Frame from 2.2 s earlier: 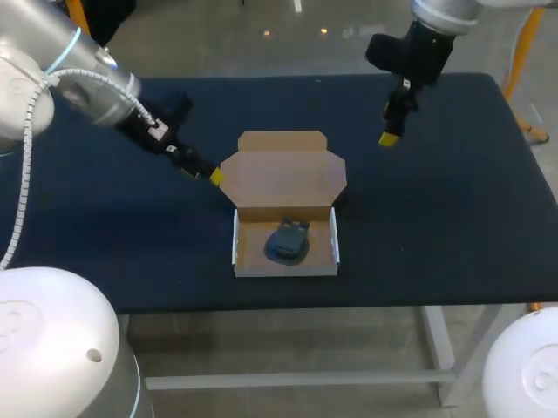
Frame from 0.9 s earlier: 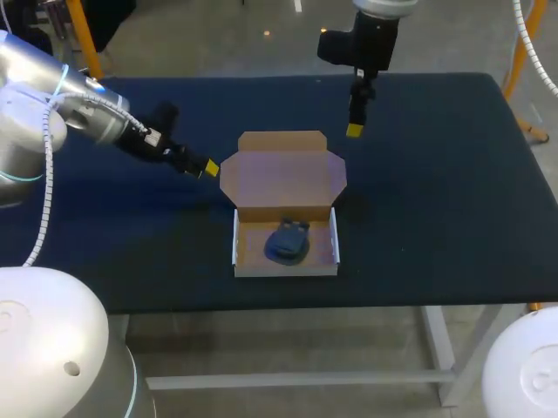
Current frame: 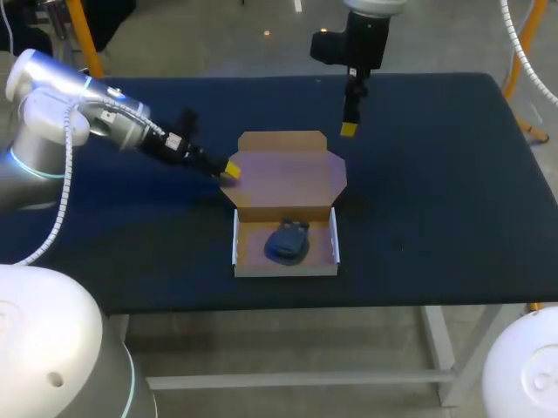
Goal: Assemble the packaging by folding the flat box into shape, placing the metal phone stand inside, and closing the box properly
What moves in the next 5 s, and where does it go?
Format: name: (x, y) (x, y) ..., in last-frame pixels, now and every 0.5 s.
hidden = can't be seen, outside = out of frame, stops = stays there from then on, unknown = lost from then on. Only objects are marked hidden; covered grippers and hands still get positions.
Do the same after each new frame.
robot's left gripper: (227, 173) (236, 173) (240, 173) (243, 172) stops

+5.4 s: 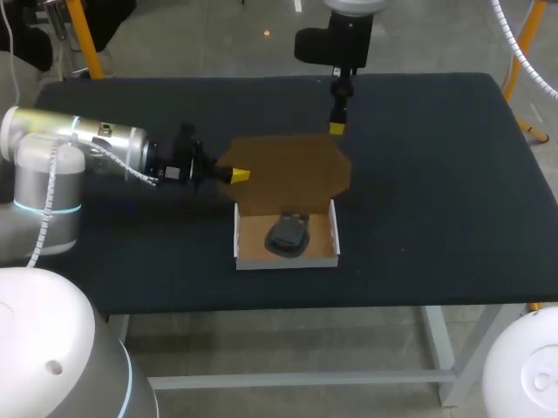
robot's right gripper: (340, 114) (338, 113) (333, 108) (319, 103) (303, 117) (292, 129) (288, 136) (287, 142) (286, 150) (286, 153) (286, 156)

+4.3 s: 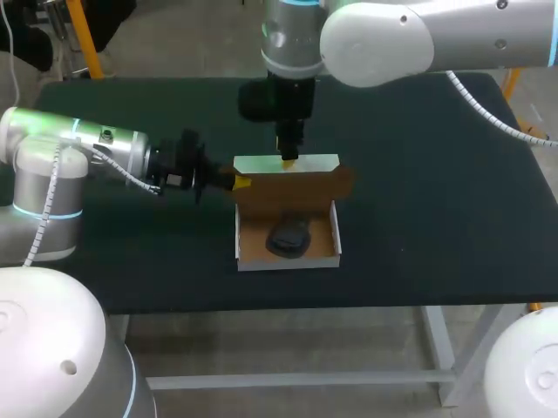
white cardboard box: (287, 211) (287, 211) (287, 211) (287, 211) (288, 211) (288, 211) (286, 210) (287, 214) (287, 220) (286, 225) (285, 228)
robot's left gripper: (244, 178) (244, 178) (244, 179) (244, 179) (244, 178) (244, 179) (244, 177) (244, 183) (244, 189) (243, 193) (243, 198)
robot's right gripper: (285, 152) (286, 155) (285, 157) (284, 147) (294, 126) (292, 124) (295, 125) (301, 127) (313, 132) (316, 132) (317, 149)

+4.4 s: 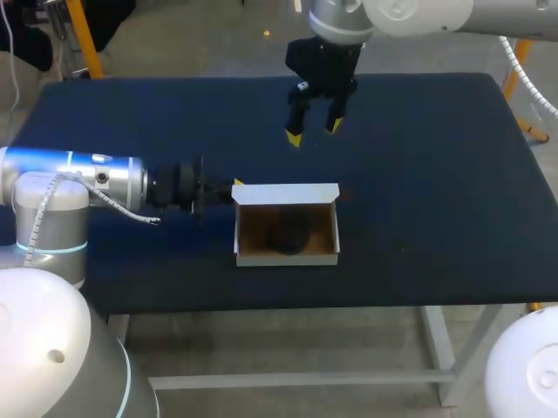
robot's left gripper: (243, 192) (243, 197) (243, 201) (242, 203) (242, 208) (240, 208) (241, 211) (240, 212) (235, 212) (216, 222) (195, 212)
robot's right gripper: (316, 132) (317, 146) (329, 158) (329, 169) (332, 187) (335, 194) (333, 201) (333, 209) stops

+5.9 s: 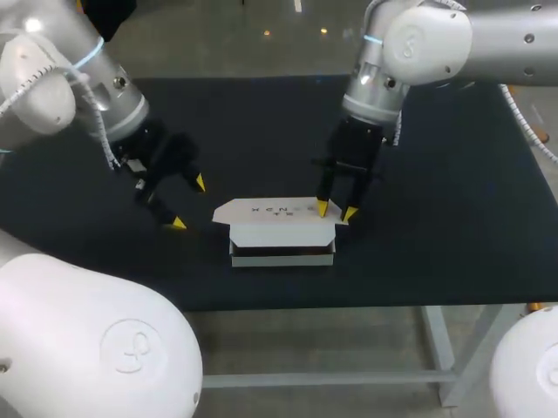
robot's left gripper: (188, 204) (206, 200) (209, 197) (212, 197) (216, 199) (217, 198) (226, 205) (230, 211) (234, 216) (232, 221) (232, 225)
robot's right gripper: (336, 214) (334, 215) (335, 217) (336, 218) (336, 218) (336, 217) (336, 218) (335, 219) (335, 221) stops

